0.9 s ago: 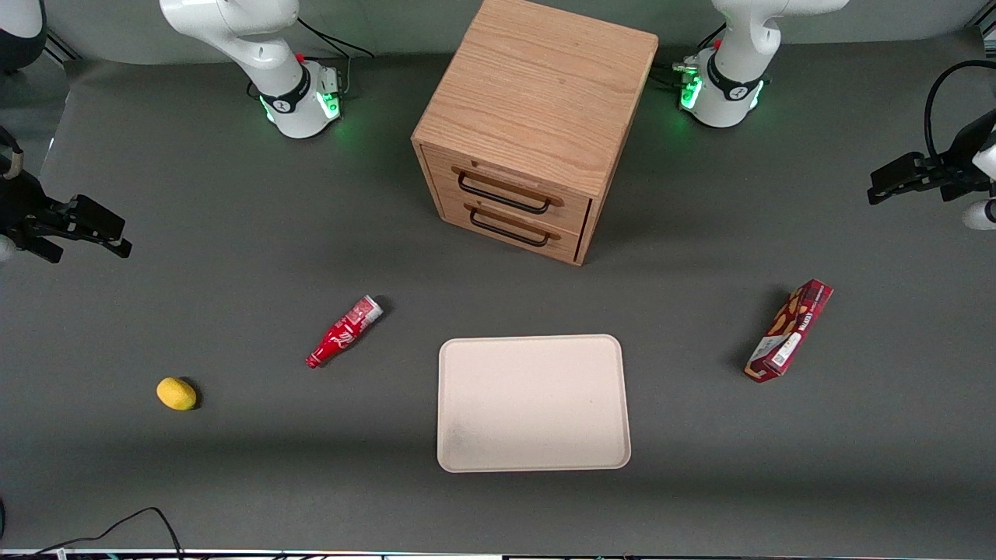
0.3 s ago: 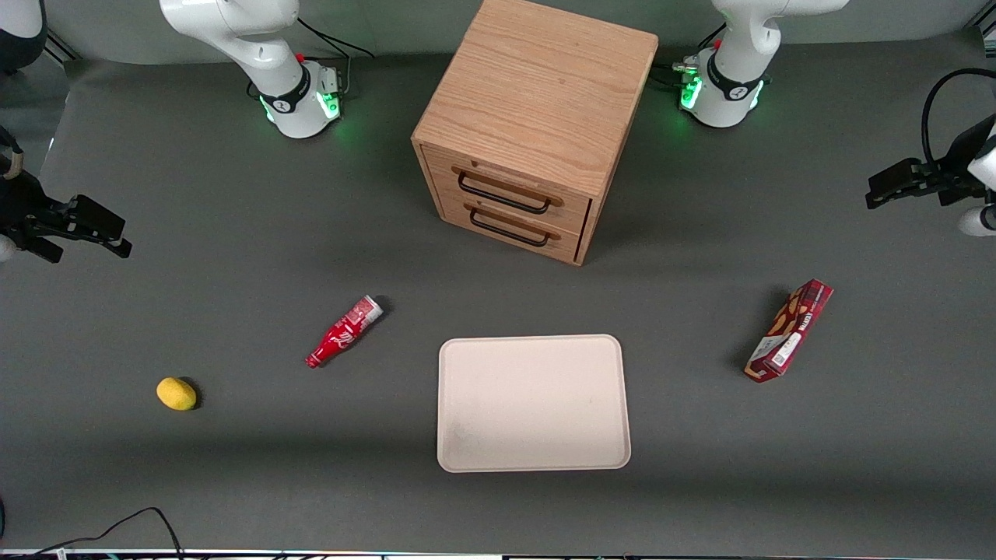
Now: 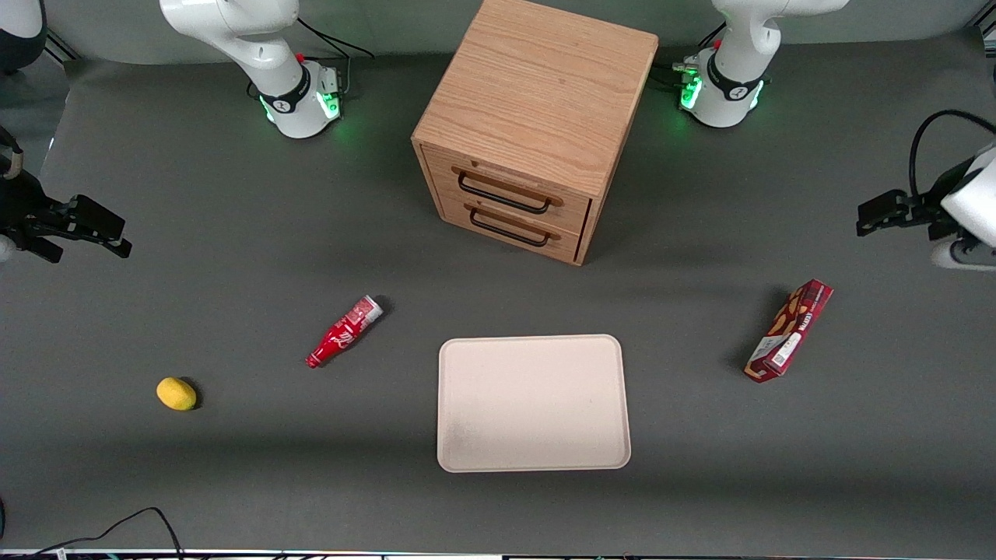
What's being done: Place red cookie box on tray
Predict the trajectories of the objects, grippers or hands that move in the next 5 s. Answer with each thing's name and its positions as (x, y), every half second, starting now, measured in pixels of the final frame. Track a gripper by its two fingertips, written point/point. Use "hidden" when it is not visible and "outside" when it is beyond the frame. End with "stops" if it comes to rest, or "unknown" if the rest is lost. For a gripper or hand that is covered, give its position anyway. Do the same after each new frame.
red cookie box: (789, 330) (789, 330) (789, 330) (789, 330) (789, 330) (786, 331) (787, 333) (828, 303) (873, 266) (786, 275) (689, 313)
gripper: (861, 231)/(928, 235) (856, 279)/(915, 294) (814, 314)/(866, 332) (786, 321)/(832, 338) (776, 325)/(819, 341) (788, 334)/(795, 337) (789, 335)/(793, 337) (827, 309)/(831, 310) (881, 267)/(886, 269) (796, 279)/(801, 280) (673, 328)/(677, 329)

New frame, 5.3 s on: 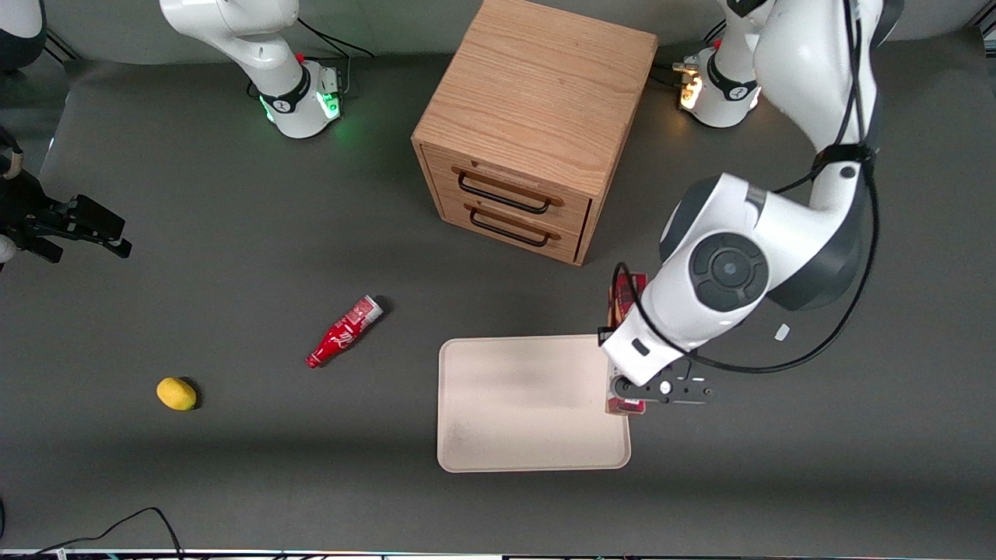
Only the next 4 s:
red cookie box: (627, 342) (619, 363) (611, 385) (605, 401) stops
gripper: (628, 352)/(632, 353) (617, 394)/(621, 394) (607, 405)/(611, 405) (603, 409)/(614, 409) (589, 408)/(632, 408) (643, 389)/(696, 391) (725, 324)/(785, 327) (868, 252)/(933, 250) (893, 225)/(963, 224)

